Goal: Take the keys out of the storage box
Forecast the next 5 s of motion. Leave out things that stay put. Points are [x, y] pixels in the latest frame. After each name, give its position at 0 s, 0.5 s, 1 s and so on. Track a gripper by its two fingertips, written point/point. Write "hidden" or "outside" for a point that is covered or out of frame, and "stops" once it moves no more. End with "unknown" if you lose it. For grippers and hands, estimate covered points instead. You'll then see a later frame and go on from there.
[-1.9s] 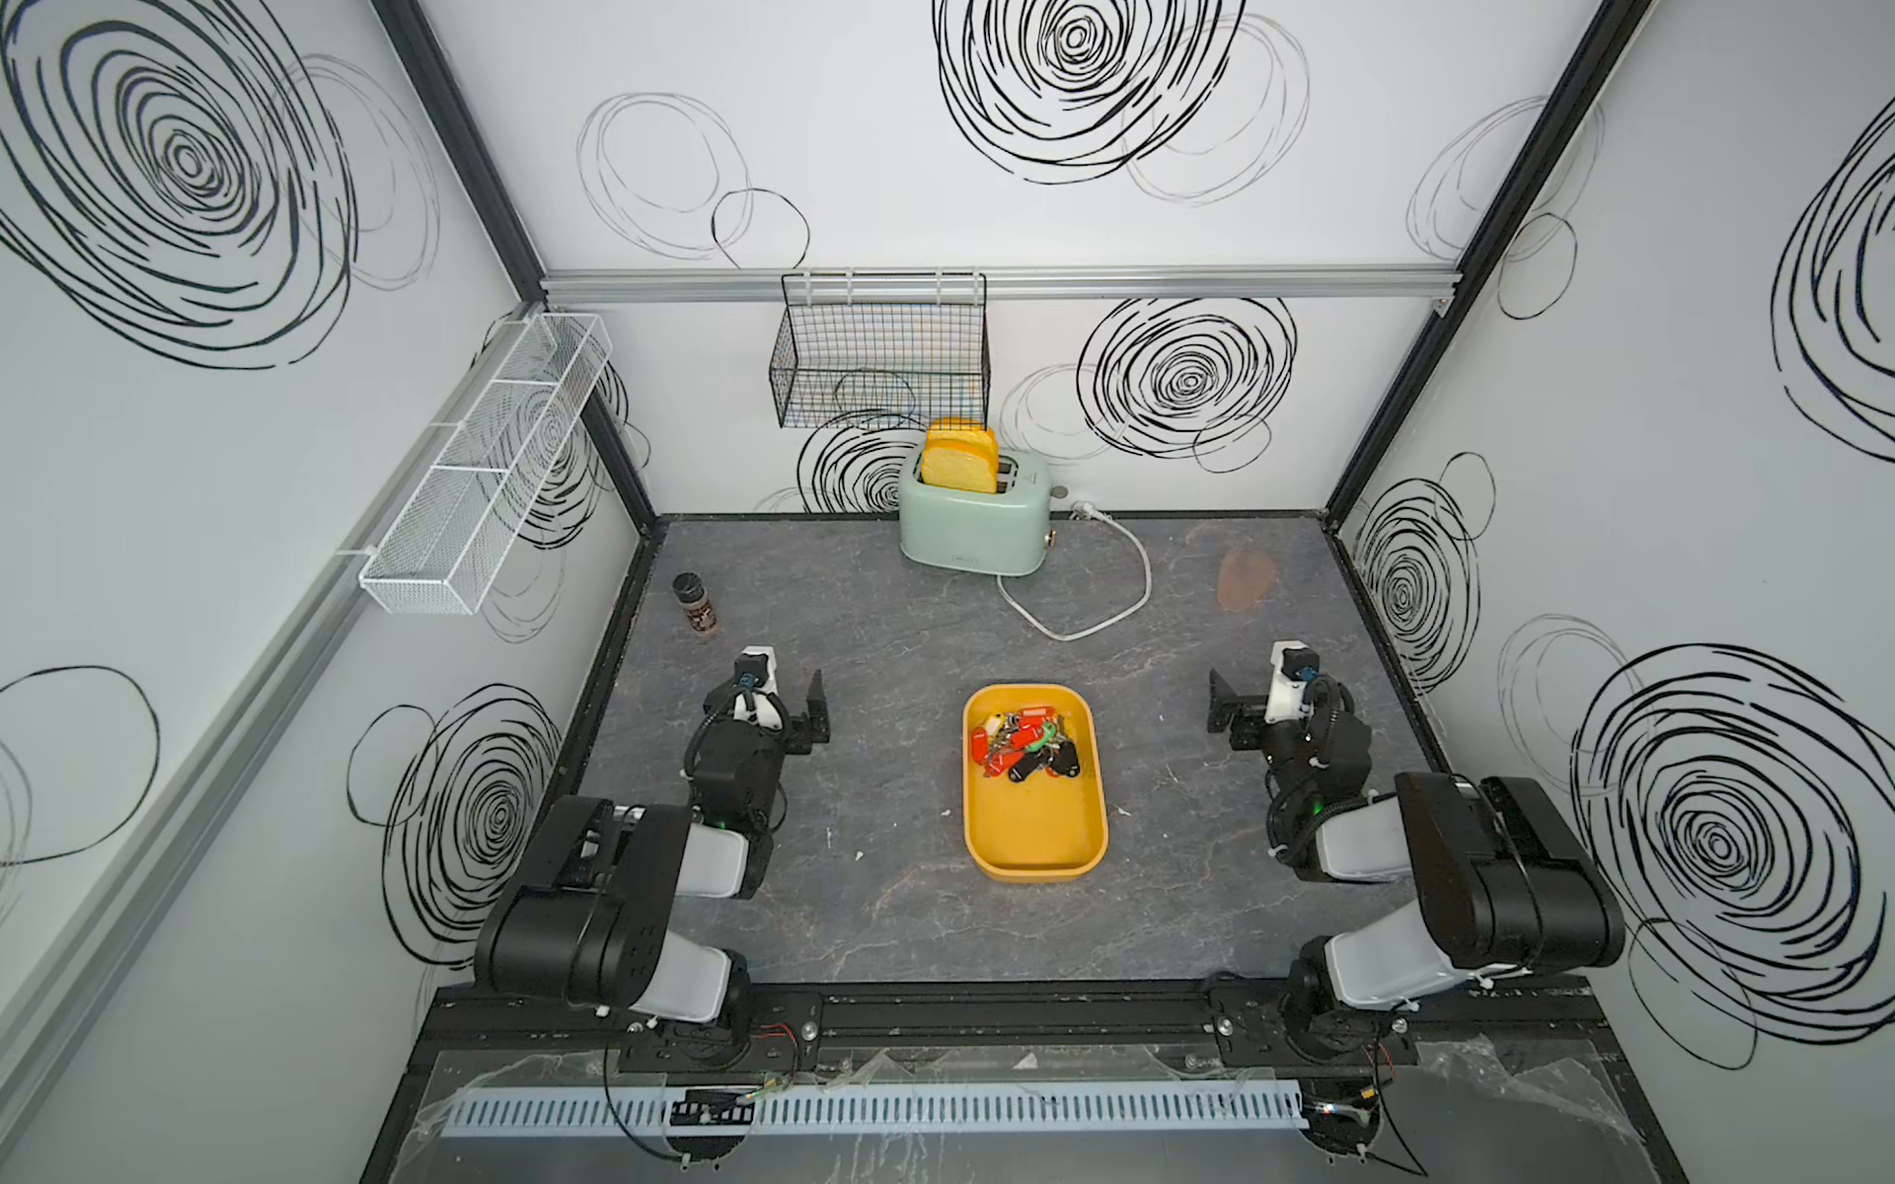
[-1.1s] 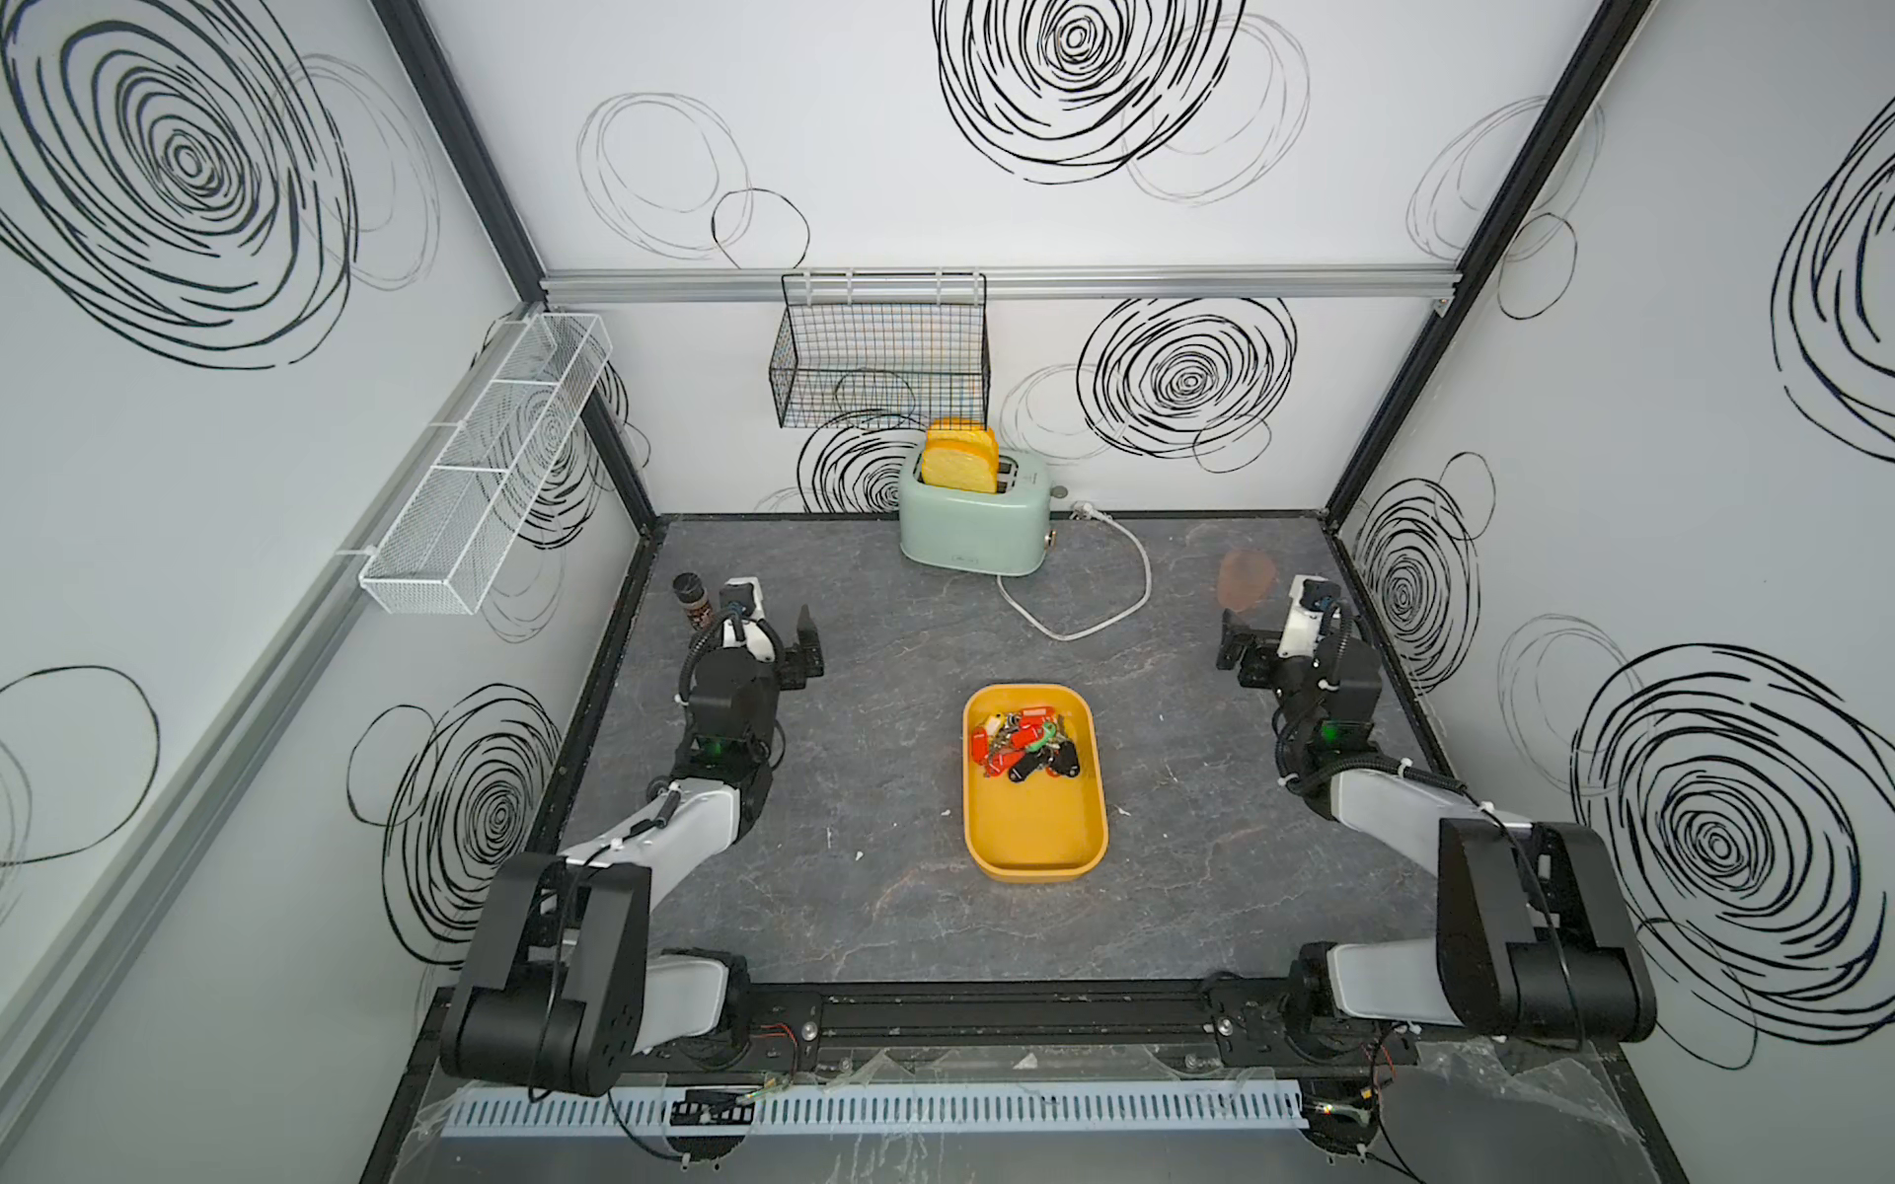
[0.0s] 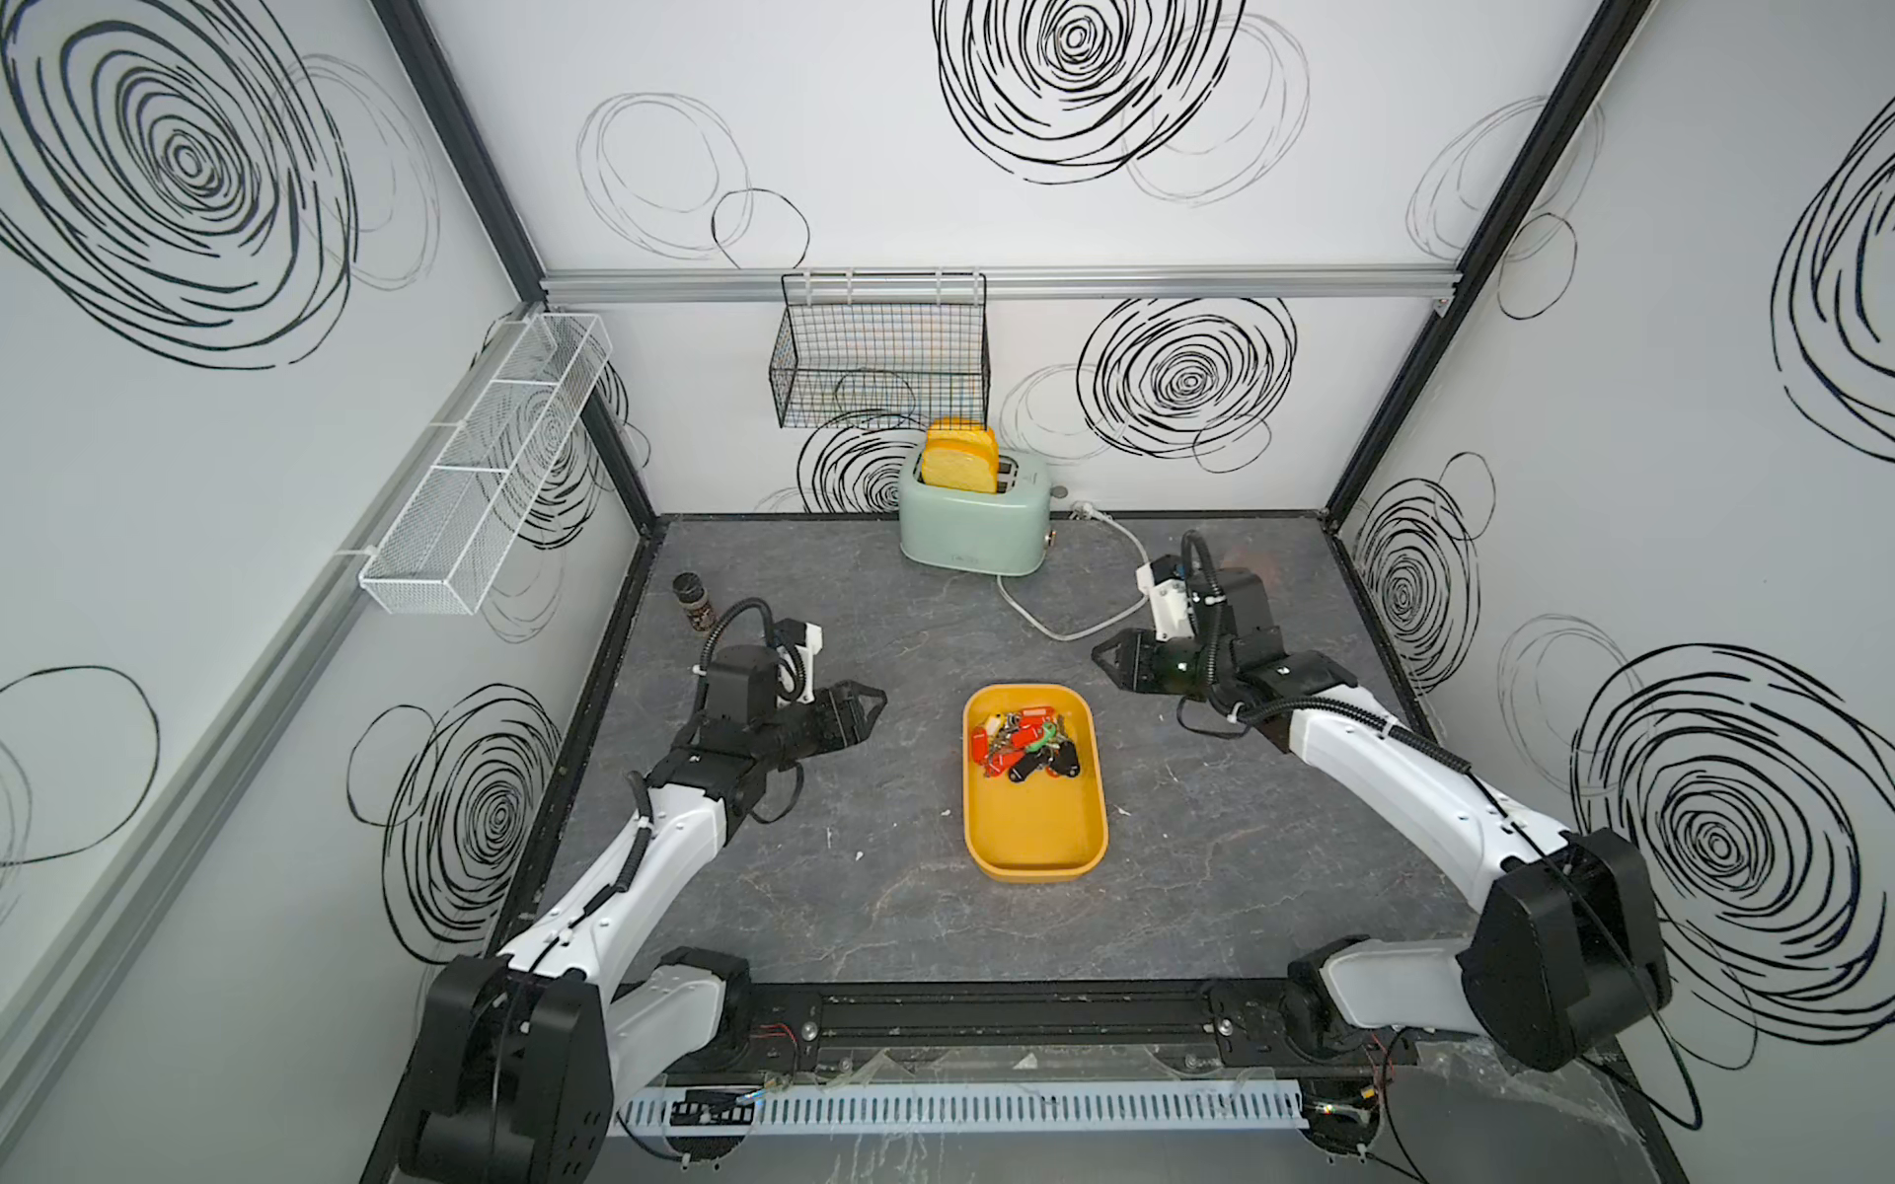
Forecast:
key with black tag: [1057, 755] hidden hidden hidden hidden [1054, 743] [1095, 728] [1146, 710] [1141, 726] stops
left gripper: [882, 690]/[876, 713] [895, 703]/[889, 725] [908, 717]/[902, 737] [918, 728]/[912, 746] [920, 728]/[914, 746] [923, 731]/[917, 748] [926, 734]/[919, 752] [930, 737]/[921, 755] [931, 738]/[922, 756] [935, 740]/[926, 758] [958, 740]/[949, 759]
right gripper: [1093, 651]/[1102, 672] [1070, 686]/[1078, 707] [1048, 721]/[1055, 742] [1030, 750]/[1036, 770] [1033, 757]/[1036, 767] [1045, 739]/[1048, 748] [1092, 720]/[1095, 728] [1146, 702]/[1149, 710] [1150, 708]/[1153, 723] stops

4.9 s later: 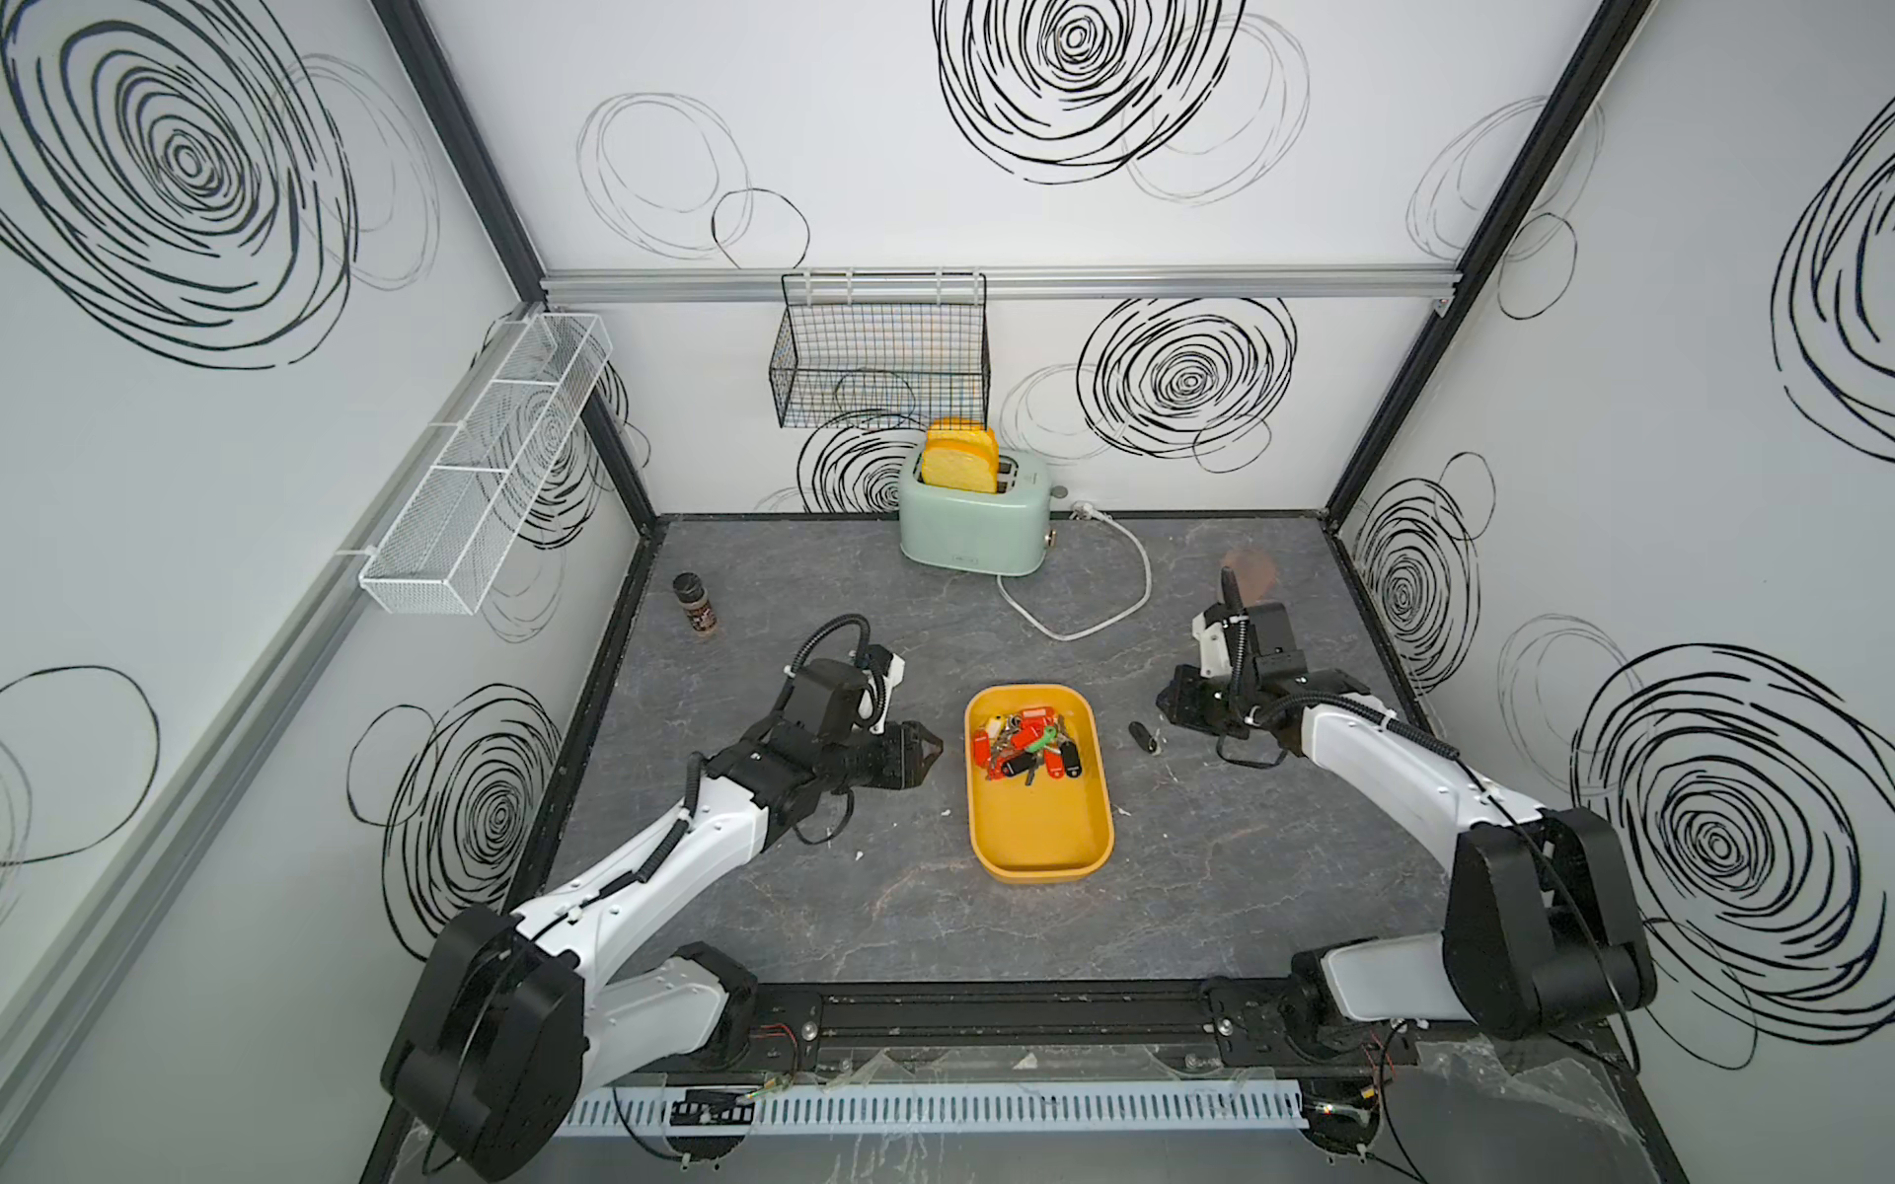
left gripper: [944, 740]/[936, 758] [1010, 740]/[1001, 764] [1026, 747]/[1014, 769] [1042, 753]/[1028, 774] [1043, 757]/[1028, 777] [1039, 761]/[1024, 778] [1041, 758]/[1026, 776] [1042, 755]/[1027, 773] [1040, 759]/[1026, 776] stops

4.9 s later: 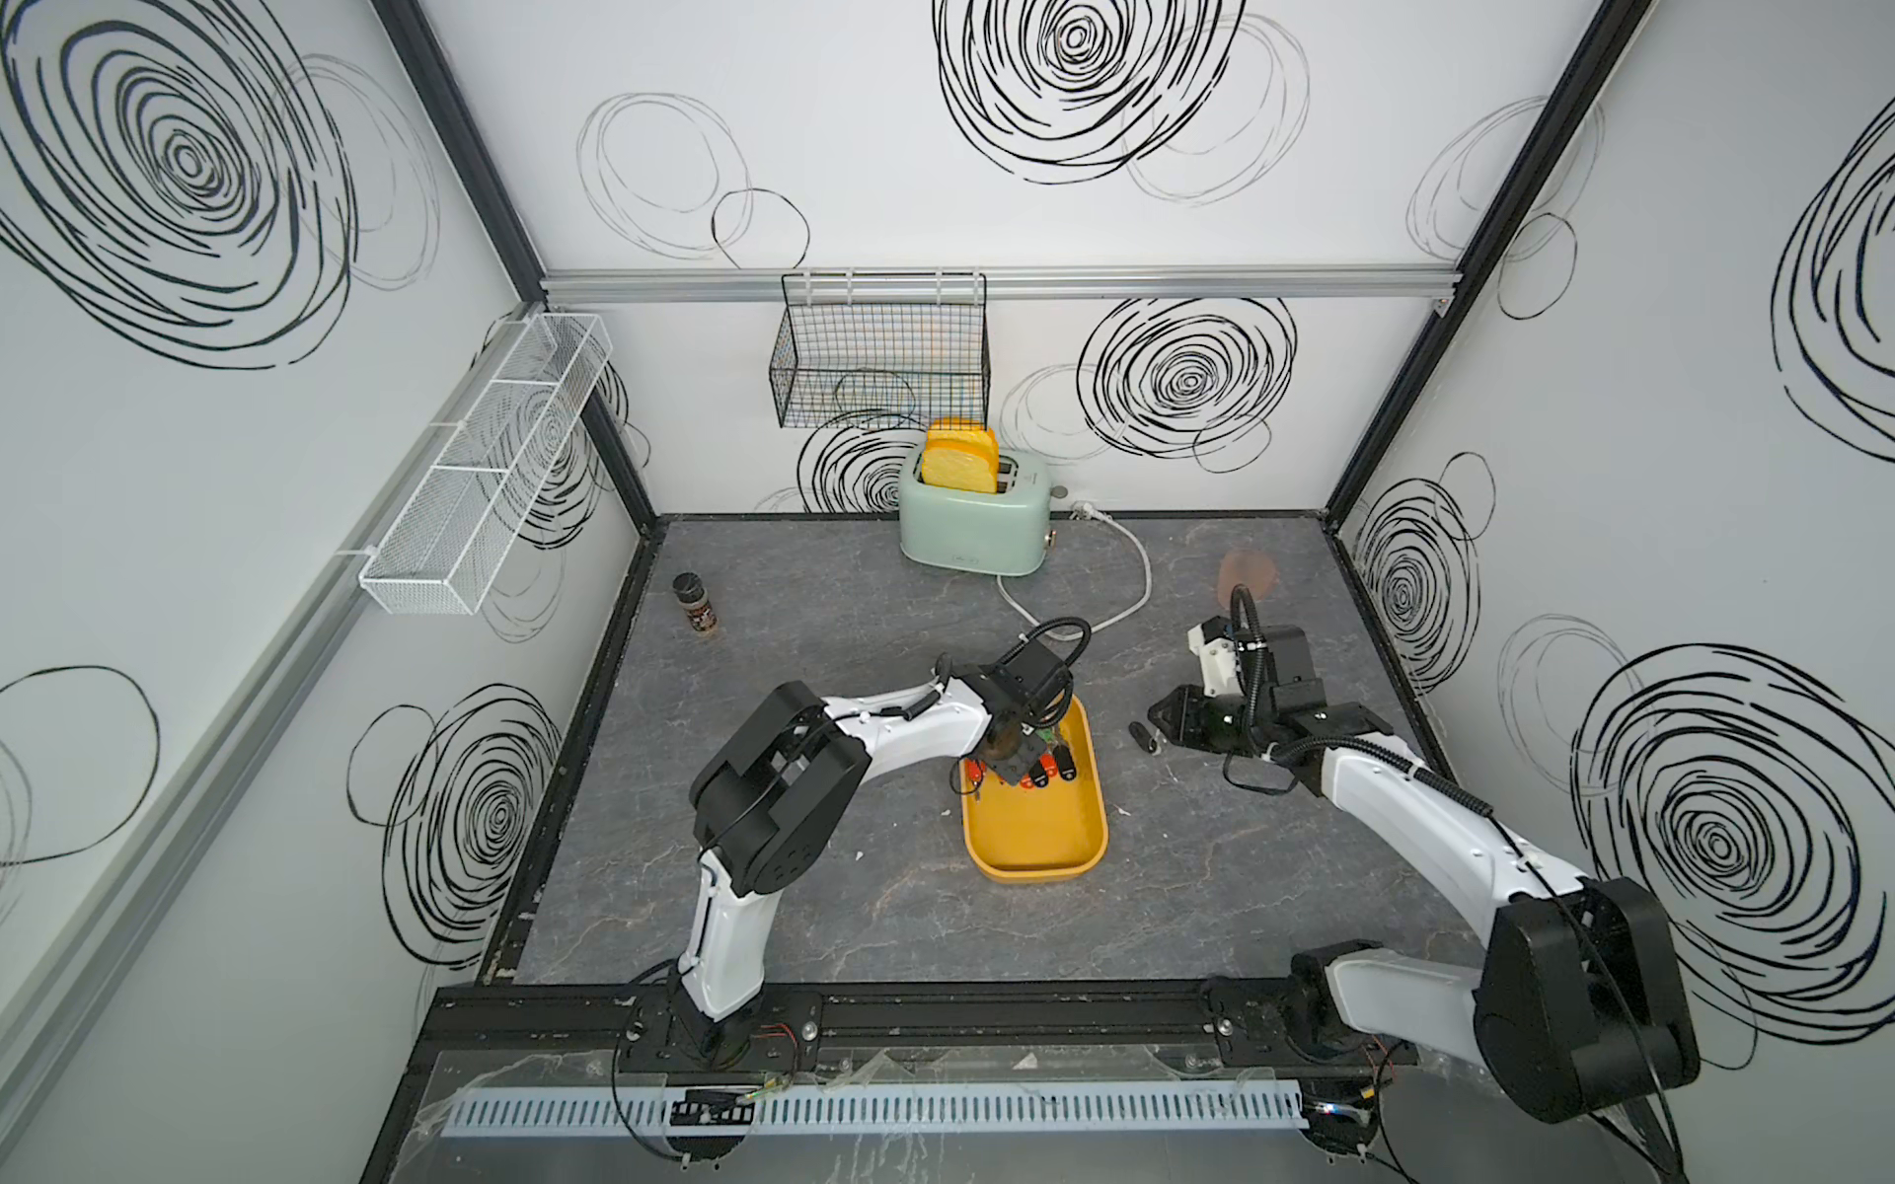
left gripper: [1027, 761]/[1019, 773] [1024, 758]/[1016, 770] [1024, 752]/[1016, 764] [959, 707]/[951, 719] [920, 715]/[913, 727] [913, 724]/[907, 737] [920, 715]/[911, 742] [915, 726]/[906, 755] stops
right gripper: [1149, 710]/[1155, 731] [1149, 710]/[1155, 731] [1149, 710]/[1155, 731] [1140, 710]/[1146, 731] [1133, 708]/[1138, 731] [1126, 708]/[1135, 731] [1105, 711]/[1115, 732] [1051, 715]/[1063, 739] [1032, 727]/[1044, 750] [1024, 736]/[1036, 756] [1024, 741]/[1034, 759]

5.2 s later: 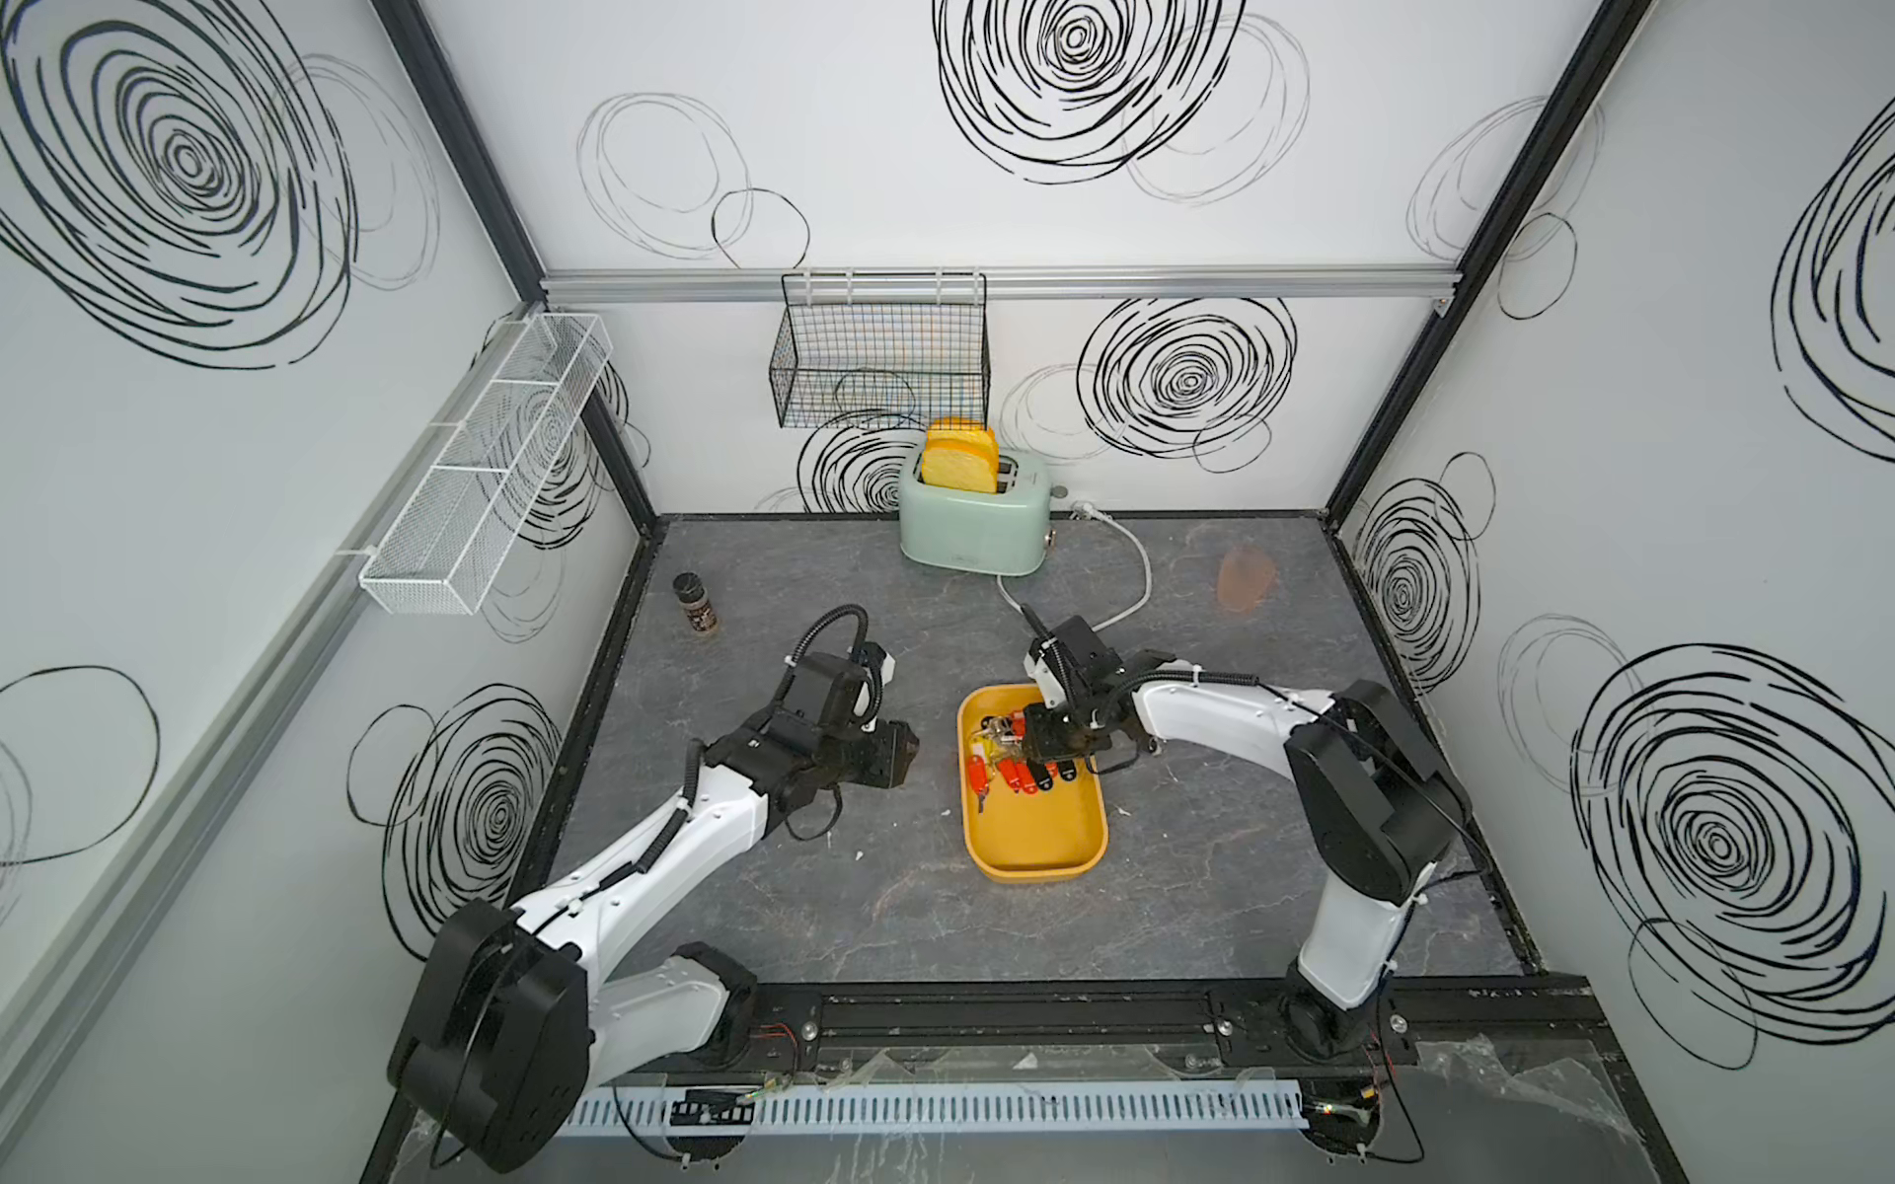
key with black tag: [1039, 773] [1039, 773] [1037, 772] [1041, 762] [1051, 725] [1174, 704] [1203, 736] [1199, 746] stops
left gripper: [918, 737]/[909, 761] [918, 737]/[909, 761] [918, 737]/[909, 761] [919, 738]/[910, 761] [930, 743]/[921, 767] [944, 749]/[936, 773] [944, 749]/[936, 773] [944, 749]/[936, 773] [950, 749]/[941, 774] [986, 753]/[974, 781] [1029, 761]/[1017, 789]
right gripper: [1024, 743]/[1033, 761] [1024, 747]/[1033, 764] [1025, 754]/[1034, 762] [1033, 741]/[1039, 750] [1054, 704]/[1060, 716] [1171, 694]/[1175, 706] [1204, 725]/[1210, 736] [1198, 716]/[1205, 734] [1183, 703]/[1191, 727] [1140, 698]/[1149, 722] [1140, 696]/[1149, 720]

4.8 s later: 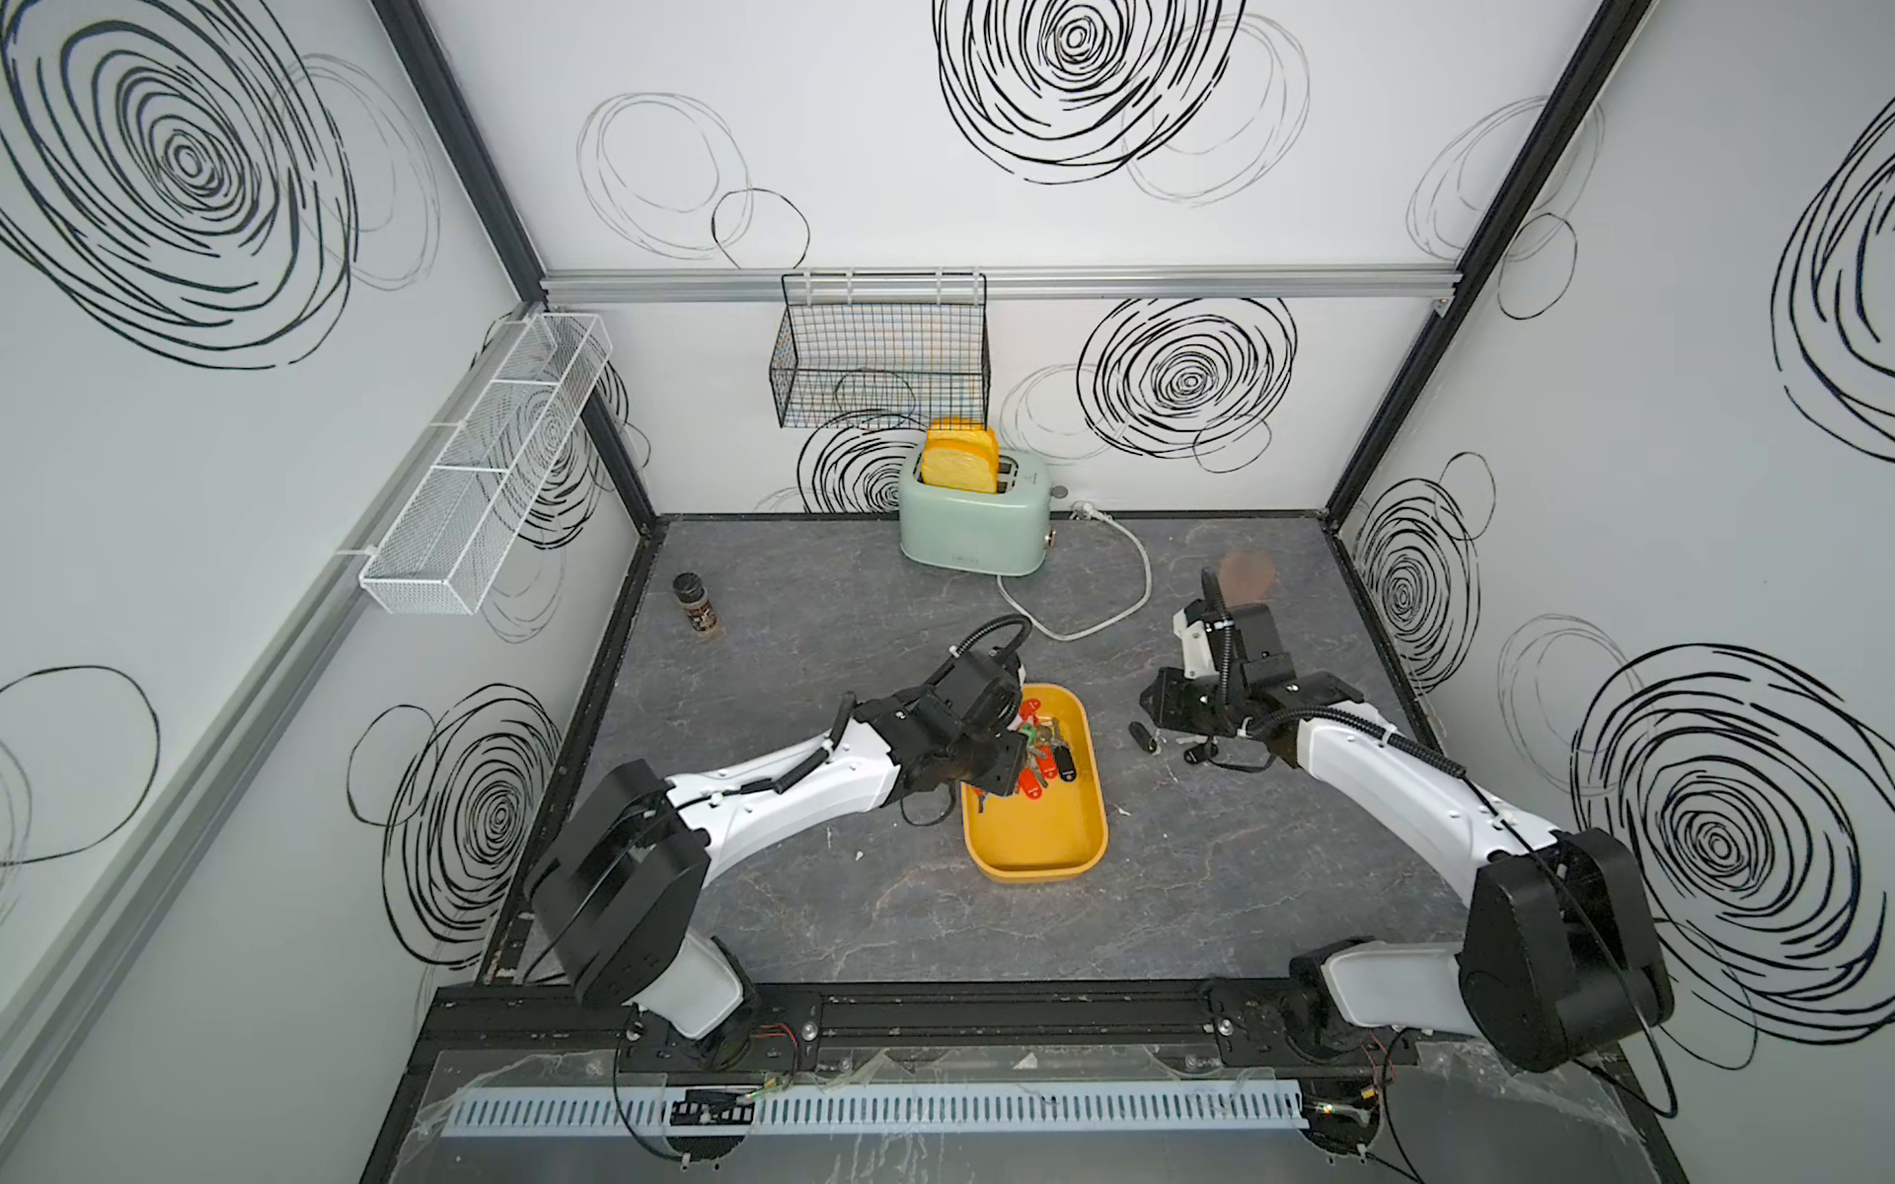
key with green tag: [1024, 740] hidden hidden hidden hidden hidden hidden hidden hidden hidden [936, 719]
left gripper: [1024, 758]/[1013, 787] [1039, 768]/[1025, 792] [1042, 776]/[1027, 797] [1043, 776]/[1028, 797] [1045, 765]/[1030, 786] [1045, 761]/[1030, 782] [1045, 761]/[1033, 776] [1042, 755]/[1033, 767] [1042, 749]/[1033, 761] [1033, 743]/[1024, 755] [930, 737]/[921, 752]

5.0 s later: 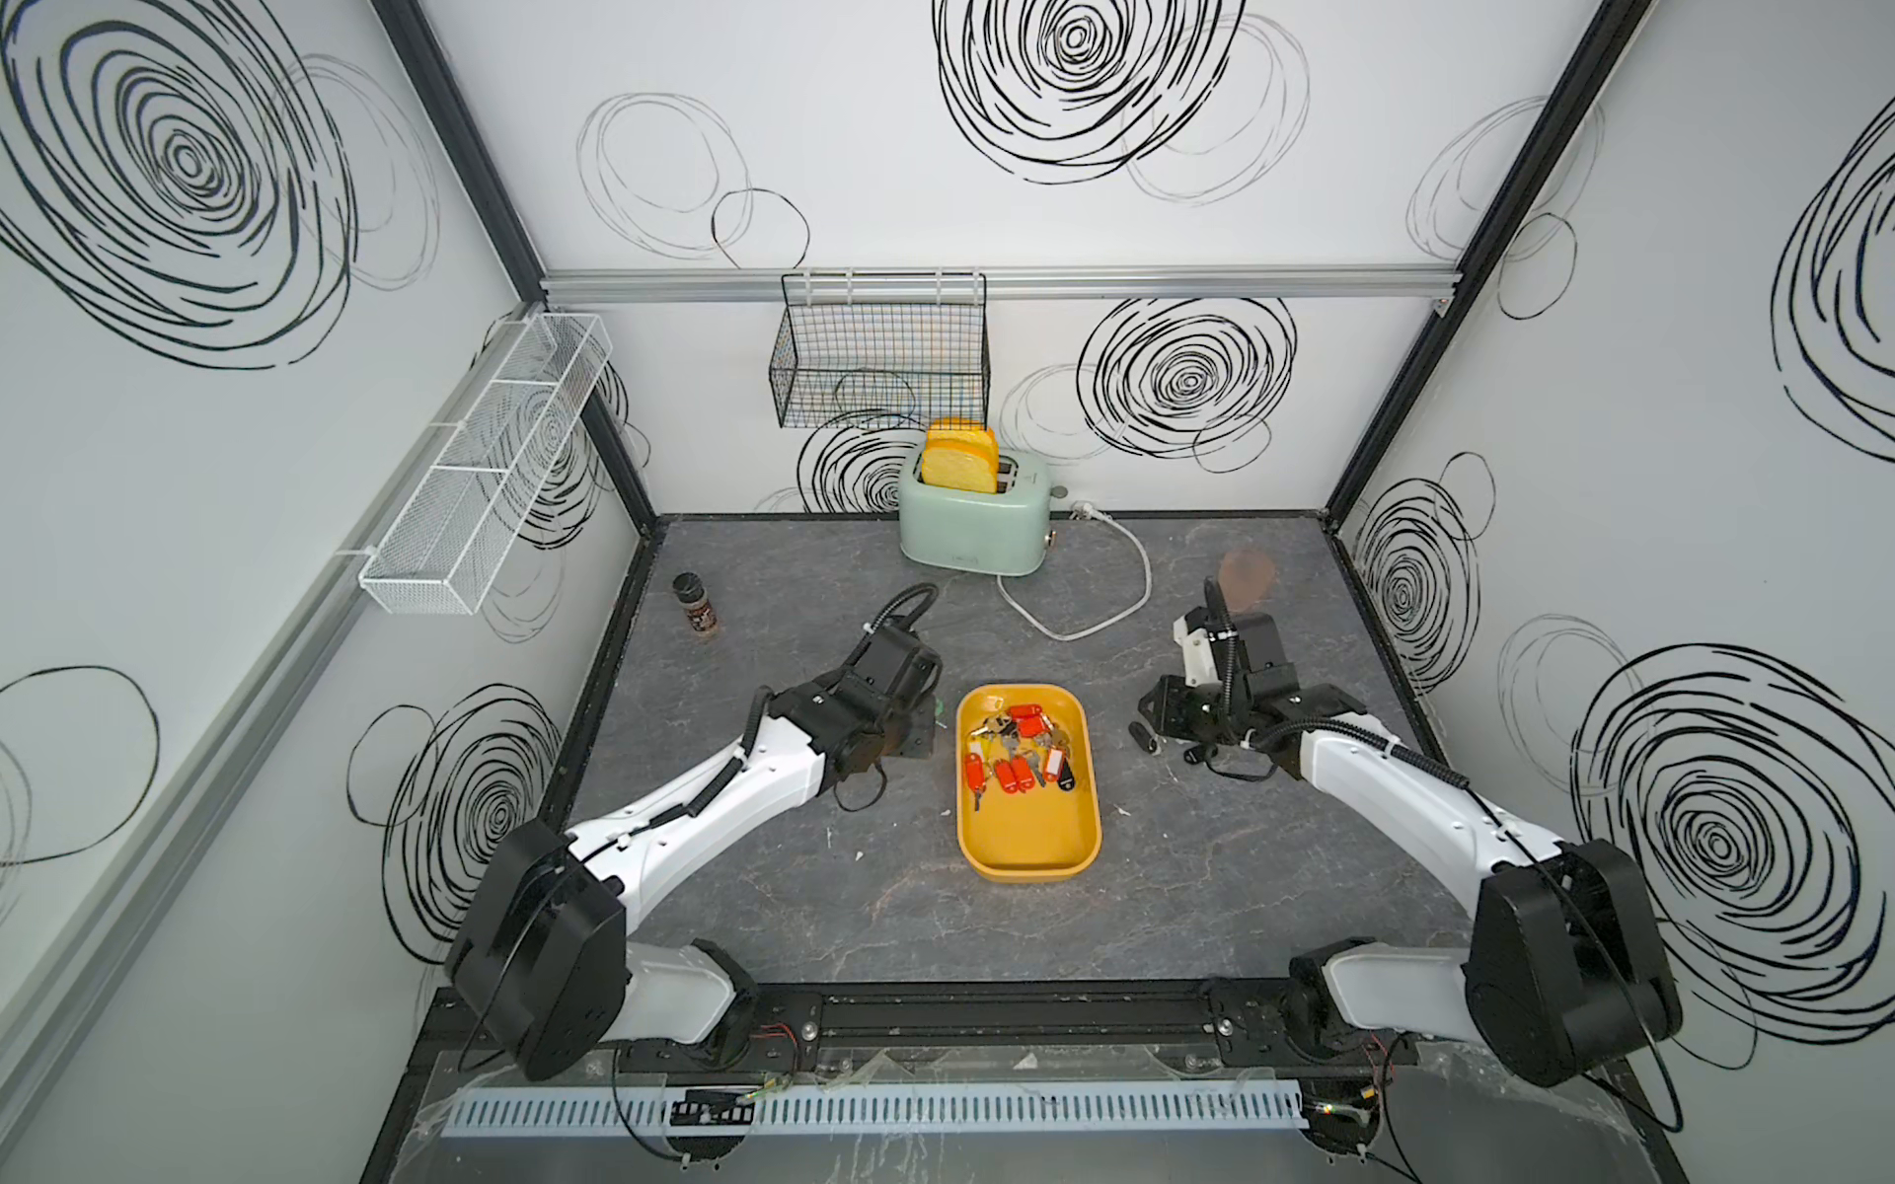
key with red tag: [1022, 773] [1022, 773] [1022, 773] [1022, 773] [1022, 773] [1022, 773] [1022, 773] [1022, 773] [1025, 763] [1027, 735] [1024, 719]
left gripper: [930, 737]/[921, 752] [888, 781]/[879, 794] [888, 785]/[879, 804] [891, 774]/[883, 801] [891, 771]/[885, 797] [891, 770]/[885, 796] [891, 770]/[885, 796] [891, 770]/[885, 796] [893, 768]/[887, 795] [898, 762]/[890, 792] [915, 761]/[906, 790]
right gripper: [1137, 702]/[1146, 725] [1134, 702]/[1143, 725] [1120, 700]/[1130, 724] [1081, 708]/[1094, 731] [1032, 728]/[1046, 751] [1011, 739]/[1026, 762] [1007, 747]/[1022, 767] [1011, 751]/[1022, 766] [1017, 748]/[1026, 758] [1020, 729]/[1029, 740] [1027, 713]/[1036, 725]

